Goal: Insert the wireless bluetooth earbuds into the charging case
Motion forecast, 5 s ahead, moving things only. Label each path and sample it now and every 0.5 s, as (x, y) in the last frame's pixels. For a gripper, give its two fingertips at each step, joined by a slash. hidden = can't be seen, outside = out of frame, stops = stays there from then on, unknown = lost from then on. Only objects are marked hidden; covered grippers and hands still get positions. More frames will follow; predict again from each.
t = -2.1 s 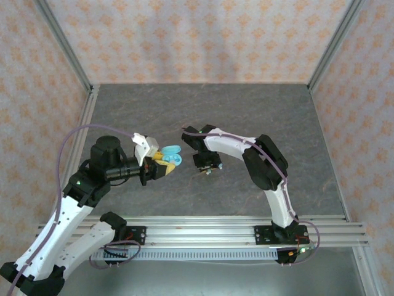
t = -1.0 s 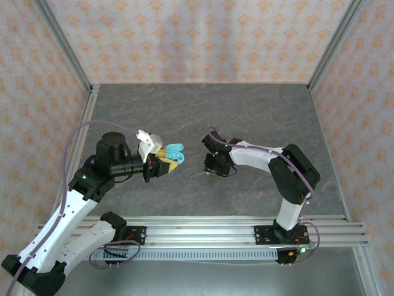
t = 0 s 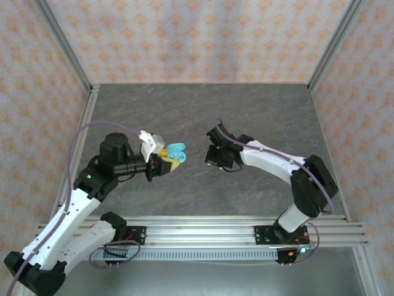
light blue charging case: (176, 153) (179, 149) (182, 145) (182, 145) hidden hidden hidden (183, 145) (182, 144) (179, 147) (178, 149)
light blue earbud: (209, 163) hidden (197, 146) hidden hidden hidden hidden (185, 150) (184, 149) (181, 152) (180, 153)
robot's left gripper: (174, 156)/(177, 161) (178, 150)/(180, 155) (181, 147)/(183, 152) (181, 147)/(184, 152) (181, 148)/(184, 153) (181, 148)/(184, 153) (181, 148)/(184, 153) (181, 148)/(184, 153) (181, 147)/(183, 152) (177, 149)/(180, 154) (176, 151)/(179, 156)
robot's right gripper: (212, 160)/(213, 161) (217, 145)/(217, 146) (201, 141)/(202, 141) (189, 143)/(189, 143) (184, 146)/(185, 146) (180, 147)/(184, 147) (178, 146)/(185, 146) (187, 138)/(194, 138) (232, 139)/(239, 141) (219, 161)/(224, 162) (215, 166)/(220, 166)

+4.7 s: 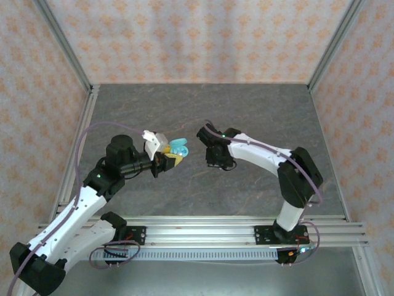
light blue earbud: (220, 166) (220, 166) (220, 166) (220, 166) (220, 165) (213, 157) (205, 148) (192, 150) (186, 151) stops
robot's right gripper: (215, 164)/(220, 164) (215, 165)/(219, 165) (217, 165)/(222, 165) (217, 165)/(221, 165) (219, 163)/(221, 163) (213, 154)/(214, 154) (207, 143)/(207, 143) (193, 145)/(194, 145) (188, 146)/(189, 146) (187, 146)/(187, 146) (185, 147)/(190, 146)

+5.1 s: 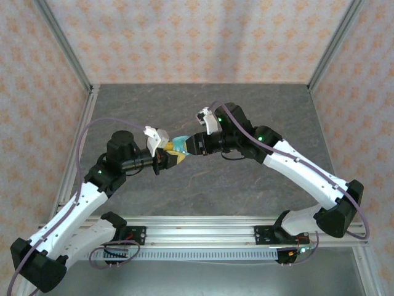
light blue charging case: (181, 146) (181, 145) (184, 144) (187, 146) (188, 144) (187, 140) (186, 137) (186, 135) (184, 136) (176, 149) (174, 155)
robot's left gripper: (180, 148)/(182, 153) (180, 148)/(183, 152) (183, 147)/(185, 152) (184, 145)/(187, 150) (186, 143)/(188, 148) (185, 140)/(188, 144) (185, 137)/(188, 141) (182, 136)/(189, 147) (163, 137)/(175, 150) (141, 146)/(158, 154) (137, 154)/(155, 159)
robot's right gripper: (185, 147)/(191, 145) (194, 136)/(201, 135) (189, 126)/(199, 128) (189, 136)/(199, 138) (189, 135)/(197, 141) (186, 132)/(191, 139) (188, 132)/(190, 137) (188, 130)/(189, 134) (188, 129)/(190, 132) (177, 146)/(180, 148) (173, 150)/(180, 154)

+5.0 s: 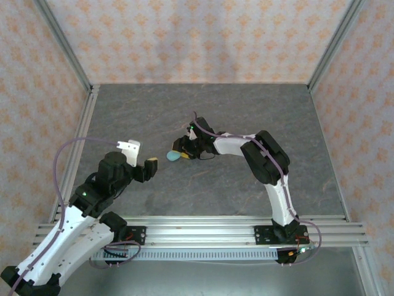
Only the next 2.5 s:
robot's left gripper: (137, 154)/(155, 159) (121, 150)/(146, 150) (113, 153)/(136, 151) (116, 146)/(138, 144) (122, 137)/(144, 137) (119, 137)/(141, 136)
robot's right gripper: (173, 150)/(180, 154) (203, 127)/(223, 130) (267, 147)/(291, 151) (269, 143)/(291, 148) (271, 133)/(292, 140) (272, 133)/(293, 140)

